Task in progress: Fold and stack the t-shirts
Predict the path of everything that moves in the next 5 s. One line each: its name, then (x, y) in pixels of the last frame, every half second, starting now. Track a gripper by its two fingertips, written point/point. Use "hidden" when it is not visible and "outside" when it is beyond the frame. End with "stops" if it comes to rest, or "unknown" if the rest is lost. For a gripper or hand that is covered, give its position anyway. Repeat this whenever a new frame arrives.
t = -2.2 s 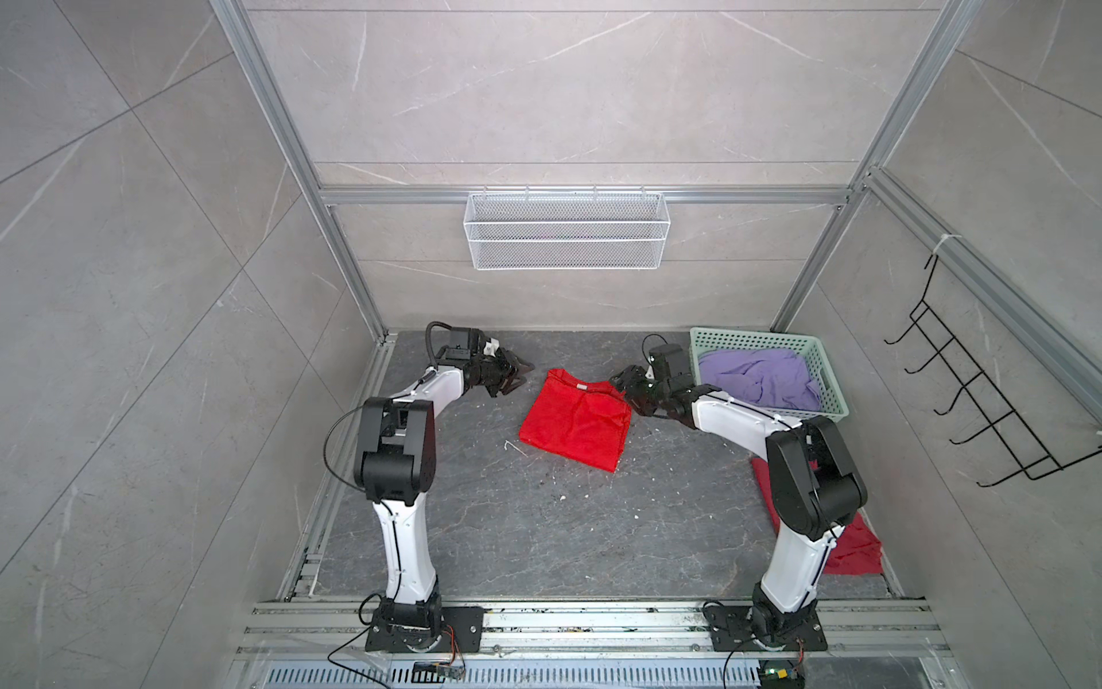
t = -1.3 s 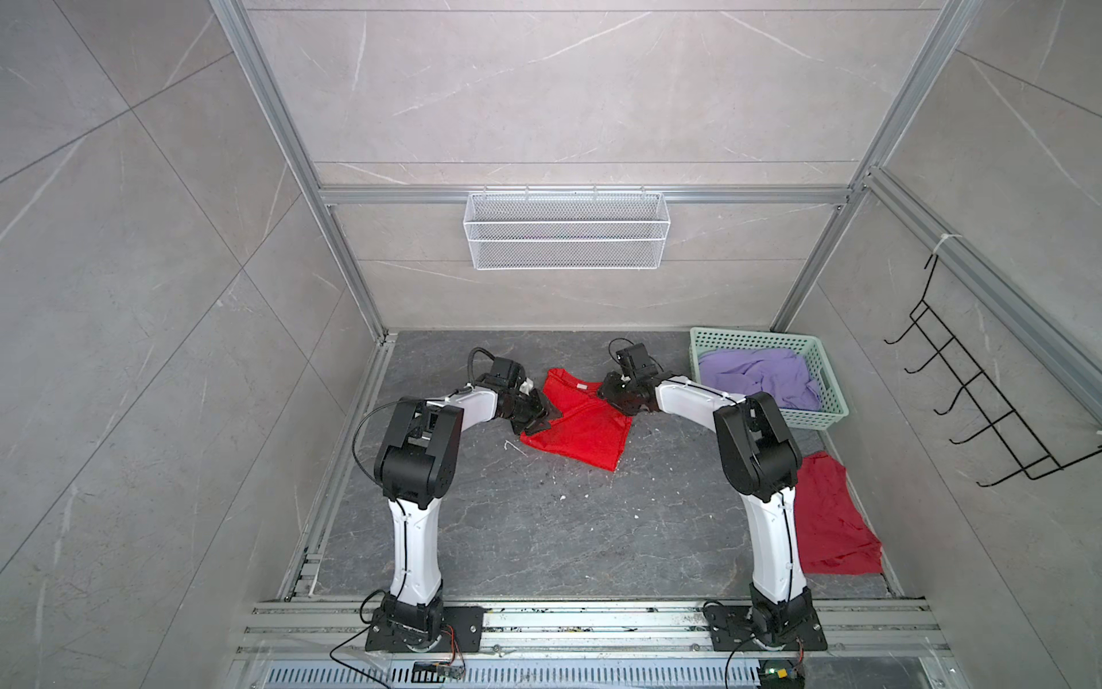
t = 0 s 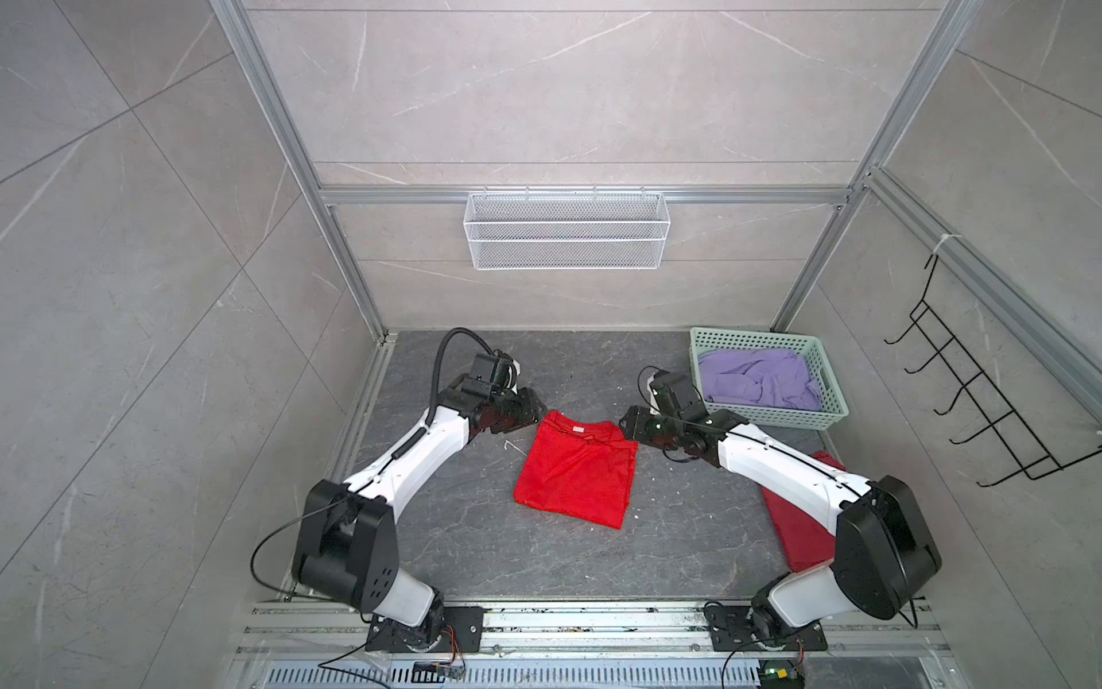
robot's left gripper: (531, 414)/(546, 409) (536, 419)/(551, 418) (545, 421)/(553, 420) (549, 429)/(549, 429) (549, 394)/(549, 394) (547, 405)/(547, 405) (531, 401)/(541, 396) (548, 456)/(564, 450) (545, 482)/(560, 473) (534, 483)/(552, 472) (514, 503)/(539, 489)
robot's right gripper: (620, 424)/(642, 430) (621, 455)/(642, 463) (620, 457)/(627, 459) (622, 453)/(624, 454) (629, 430)/(631, 431) (630, 432)/(633, 432) (627, 410)/(644, 418) (601, 458)/(619, 465) (611, 488)/(630, 495) (614, 485)/(635, 492) (601, 462)/(626, 470)

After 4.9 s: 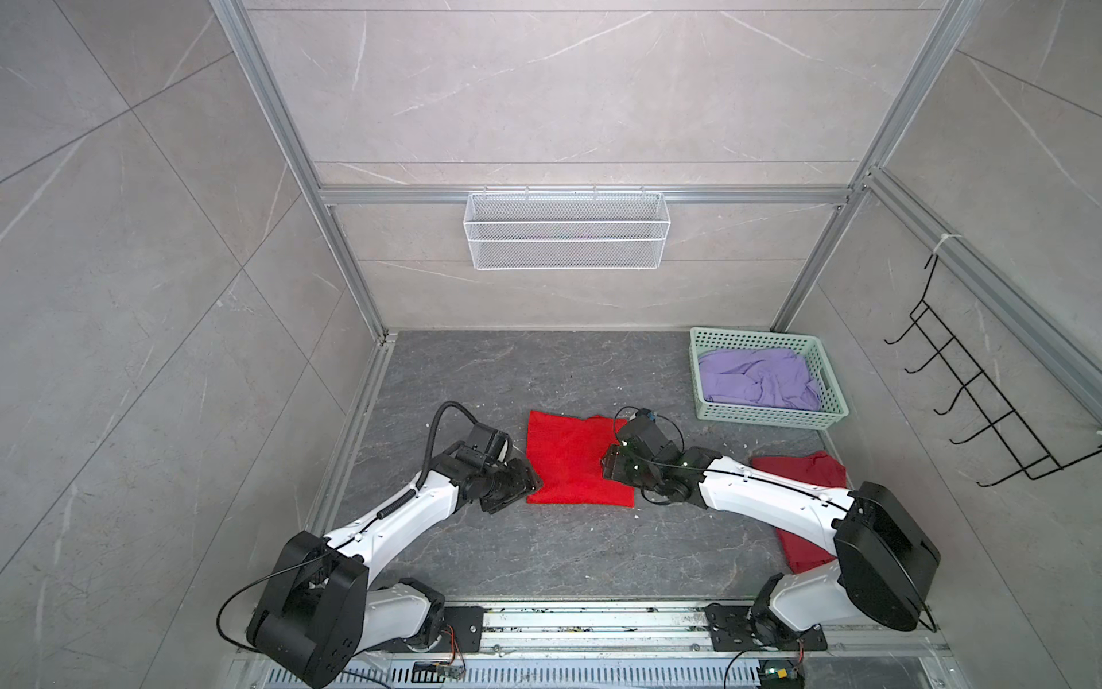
bright red t-shirt: (579, 458) (579, 458) (587, 453) (584, 456) (590, 458) (603, 450) (641, 498) (697, 496) (721, 487) (733, 489) (758, 484)
robot's left gripper: (516, 495)/(541, 482) (529, 495)/(541, 488) (554, 483)/(555, 482) (560, 485)/(560, 484) (558, 494)/(559, 493) (537, 506)/(552, 491) (509, 487)/(532, 474) (516, 466)/(539, 455) (502, 457)/(521, 442) (510, 449)/(528, 434) (507, 424)/(522, 408)
robot's right gripper: (601, 461)/(627, 468) (594, 492)/(618, 509) (583, 488)/(599, 513) (580, 470)/(581, 494) (589, 476)/(589, 486) (612, 444)/(614, 447) (669, 496)/(673, 495) (718, 480)/(723, 479) (740, 470)/(744, 469) (752, 477)/(756, 476) (771, 474)/(775, 473)

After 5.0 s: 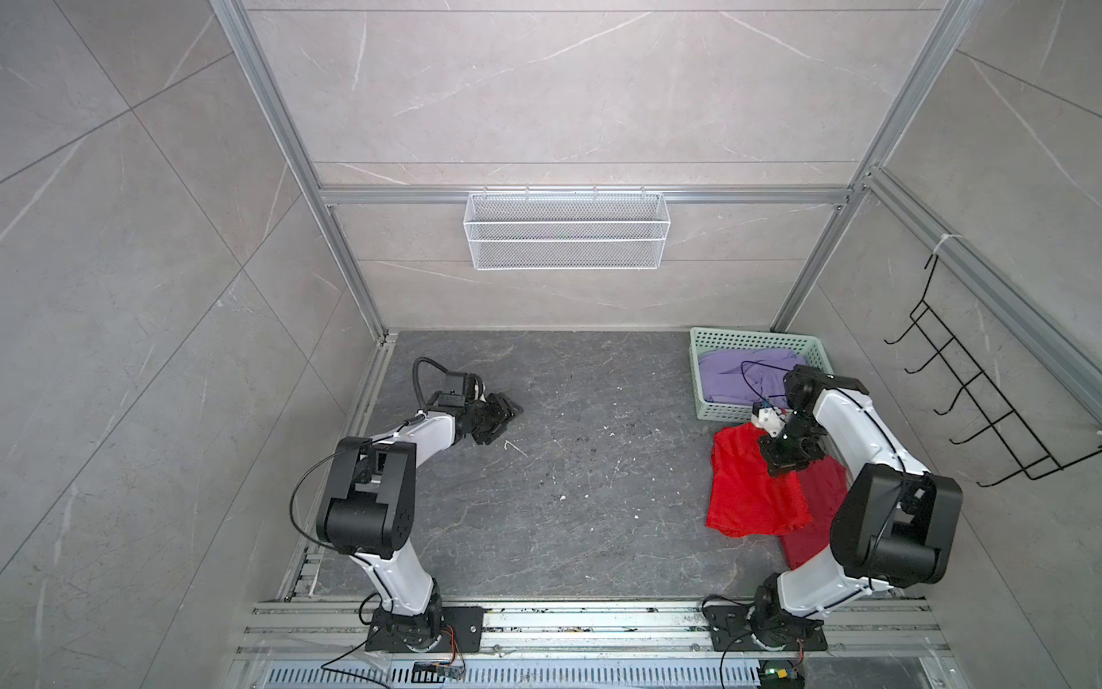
bright red t-shirt: (758, 484) (780, 505) (794, 510) (807, 501) (815, 501) stops
robot's left gripper: (507, 424)/(522, 408) (503, 408)/(515, 393) (504, 407)/(515, 391) (504, 405)/(515, 390) (504, 411)/(515, 395) (501, 397)/(516, 381) (446, 406)/(483, 389) (404, 447)/(448, 436) stops
robot's right gripper: (771, 474)/(775, 473) (786, 493)/(790, 492) (801, 500)/(805, 499) (824, 485)/(830, 483) (841, 467)/(876, 456) (787, 434)/(840, 429) (717, 422)/(762, 424) (706, 419)/(747, 424) stops

